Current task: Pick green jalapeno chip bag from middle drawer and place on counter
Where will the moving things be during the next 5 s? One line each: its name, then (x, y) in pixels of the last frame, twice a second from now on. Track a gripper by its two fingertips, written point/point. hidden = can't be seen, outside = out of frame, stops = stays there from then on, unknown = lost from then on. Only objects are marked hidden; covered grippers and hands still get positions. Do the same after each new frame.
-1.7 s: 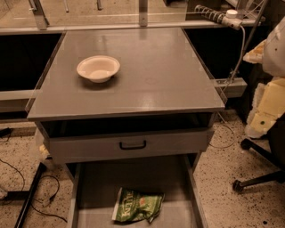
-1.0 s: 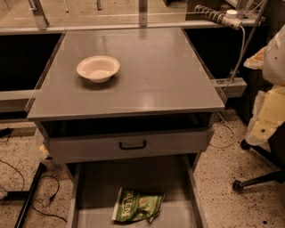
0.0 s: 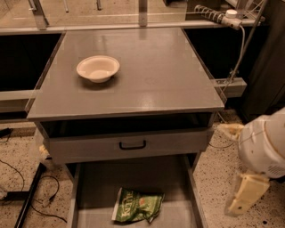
robot gripper with yellow fingers: (217, 127)/(229, 213) (213, 144)/(218, 222) (206, 152)/(208, 225) (196, 156)/(198, 223) (188, 160)/(187, 219) (183, 162)/(179, 217) (182, 163)/(178, 218) (170, 167)/(168, 221) (159, 173)/(159, 225) (153, 178)/(154, 226) (151, 181)/(151, 226)

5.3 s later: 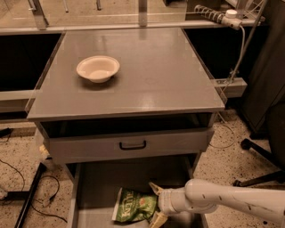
green jalapeno chip bag: (138, 206) (138, 206) (139, 207) (140, 207) (142, 206) (151, 202) (165, 191) (174, 180) (174, 178) (172, 159) (169, 131)
robot gripper with yellow fingers: (150, 183)/(150, 226) (147, 190)/(148, 221) (145, 196)/(146, 214) (144, 201)/(146, 209) (147, 201)/(149, 208) (157, 196)/(160, 205) (171, 185)/(174, 196) (182, 173)/(184, 184) (182, 171)/(184, 183) (181, 150)/(184, 162) (180, 121)/(183, 133)

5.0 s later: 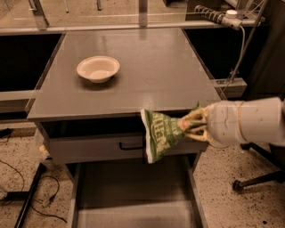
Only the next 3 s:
green jalapeno chip bag: (169, 131) (167, 97) (164, 77) (161, 64) (155, 64) (151, 70) (150, 72)
robot gripper with yellow fingers: (180, 121)/(183, 133) (178, 85)/(182, 96) (175, 66)/(178, 77) (172, 56)/(172, 66) (166, 56)/(164, 66) (162, 62)/(161, 72) (160, 64)/(159, 73)

